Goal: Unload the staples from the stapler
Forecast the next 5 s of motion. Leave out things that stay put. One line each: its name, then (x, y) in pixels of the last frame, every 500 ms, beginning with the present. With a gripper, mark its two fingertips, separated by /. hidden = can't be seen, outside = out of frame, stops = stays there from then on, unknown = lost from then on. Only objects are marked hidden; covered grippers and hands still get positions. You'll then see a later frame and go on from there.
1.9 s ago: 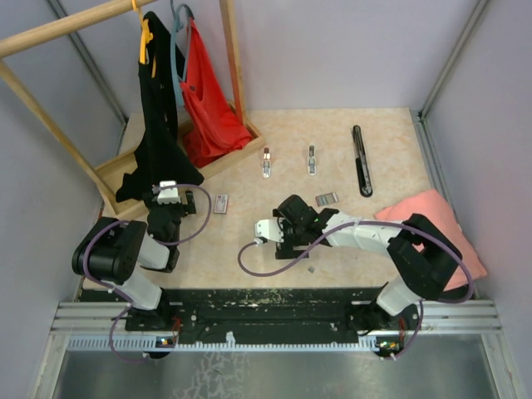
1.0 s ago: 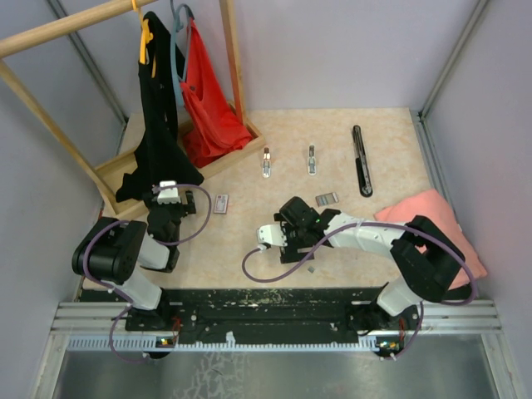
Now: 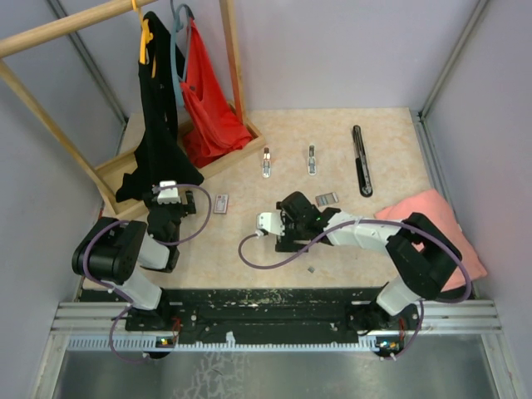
right gripper: (308, 248)/(306, 212) (310, 246)/(309, 211) (305, 236)/(306, 206) (302, 243)/(303, 222) (300, 241)/(301, 227) (299, 239)/(300, 230) (298, 237)/(299, 233) (300, 232)/(301, 229) (305, 220)/(307, 217) (316, 204)/(319, 202) (330, 196)/(332, 194)

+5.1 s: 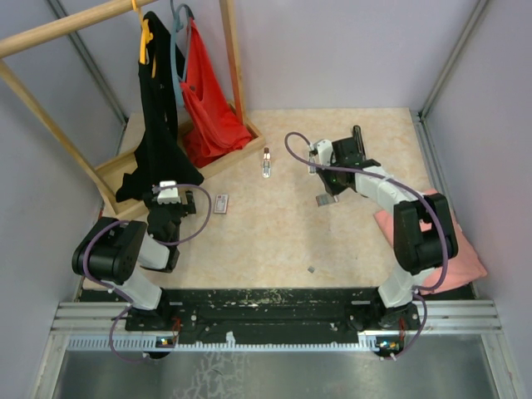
right gripper: (332, 195)/(335, 194) (331, 199)/(333, 198) (330, 200)/(333, 198) (328, 202)/(335, 198) (325, 214)/(336, 202) (326, 253)/(330, 228) (324, 276)/(324, 243) (322, 273)/(322, 240) (323, 274)/(323, 242) (323, 272)/(323, 243) (324, 269)/(324, 247)

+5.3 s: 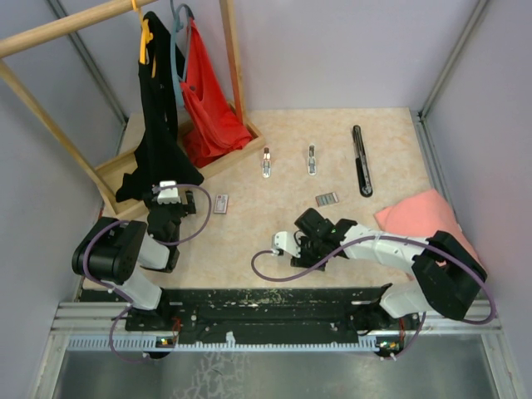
right gripper: (324, 268)/(324, 249) (326, 266)/(326, 249) (327, 264)/(327, 249) (326, 264)/(327, 251) (328, 263)/(327, 253) (328, 259)/(327, 254) (328, 257)/(328, 254) (329, 255)/(329, 252) (332, 241)/(333, 237) (333, 217)/(335, 215) (336, 199)/(338, 198)

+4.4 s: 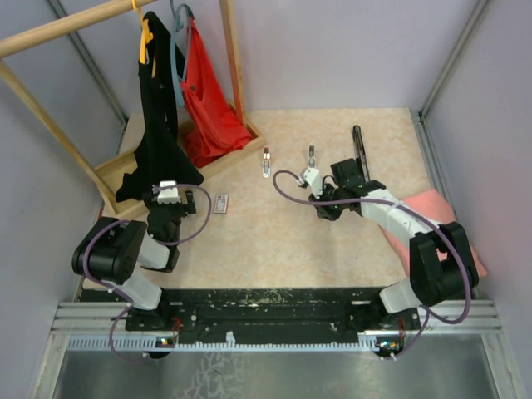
right gripper: (332, 220)/(335, 218) (336, 200)/(338, 198) (336, 198)/(338, 196) (336, 197)/(338, 195) (336, 197)/(339, 196) (337, 198)/(339, 196) (336, 198)/(340, 196) (335, 196)/(341, 194) stops

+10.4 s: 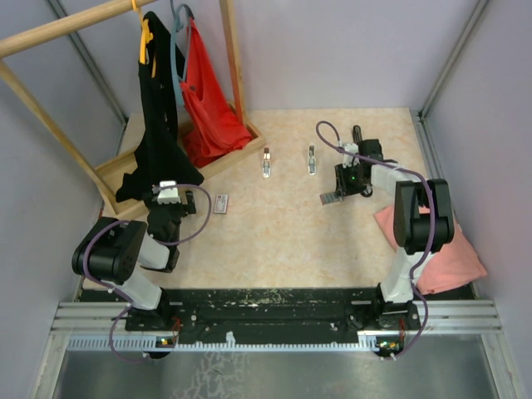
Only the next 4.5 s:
left gripper: (150, 194)/(190, 191) (150, 194)/(190, 191) (150, 193)/(190, 191) (150, 193)/(190, 190) (160, 186)/(198, 190) (184, 165)/(215, 179) (198, 176)/(223, 191) (207, 183)/(227, 202) (214, 191)/(232, 204) (224, 187)/(245, 201)
right gripper: (339, 196)/(343, 196) (336, 195)/(344, 195) (339, 188)/(353, 186) (342, 181)/(361, 176) (343, 181)/(363, 175) (340, 184)/(360, 171) (342, 185)/(361, 171) (342, 190)/(360, 175) (342, 194)/(360, 178) (346, 203)/(359, 183)

